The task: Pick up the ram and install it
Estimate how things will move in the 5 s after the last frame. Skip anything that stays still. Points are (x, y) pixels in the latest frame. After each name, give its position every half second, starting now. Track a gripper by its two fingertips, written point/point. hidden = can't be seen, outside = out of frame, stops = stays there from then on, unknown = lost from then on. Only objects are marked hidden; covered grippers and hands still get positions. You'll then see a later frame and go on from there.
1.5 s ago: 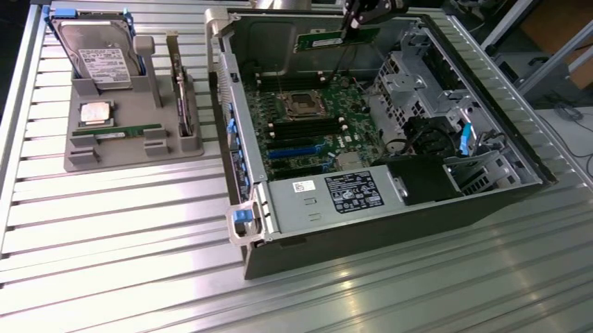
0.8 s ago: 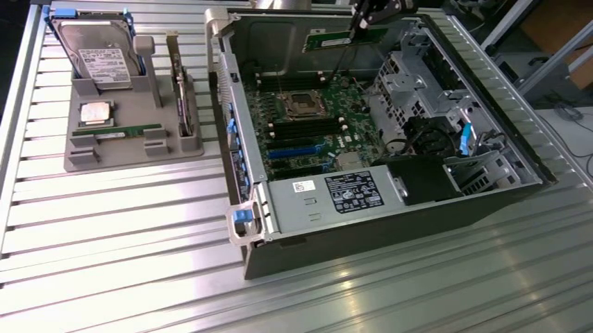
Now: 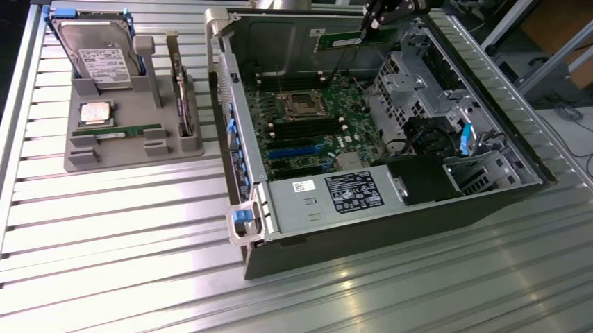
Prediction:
green RAM stick: (357, 40) (361, 40) (364, 40) (368, 40) (371, 40) (370, 42) (370, 43) (370, 44) (369, 46) stops
black robot gripper: (366, 42)/(364, 36) (370, 42)/(368, 36) (374, 42)/(372, 36) (378, 42)/(377, 36) (381, 42)/(379, 37) (380, 44)/(378, 38) (380, 45)/(378, 39) (379, 46)/(377, 41) (379, 48)/(377, 42) stops

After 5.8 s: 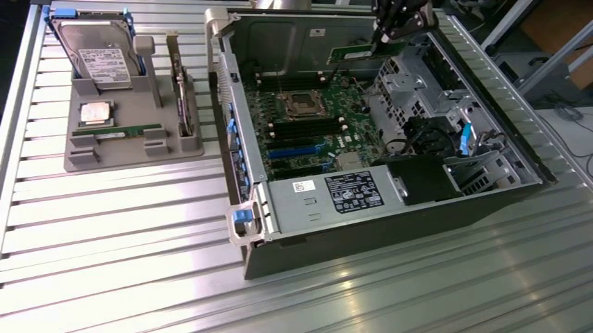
green RAM stick: (367, 52) (366, 54) (366, 56) (365, 58) (364, 59) (364, 60) (363, 62) (363, 63) stops
black robot gripper: (375, 55)/(373, 49) (375, 56)/(373, 50) (374, 58)/(372, 52) (373, 59)/(371, 54) (373, 61)/(371, 55) (372, 62)/(370, 56) (371, 64)/(370, 58) (371, 65)/(369, 60) stops

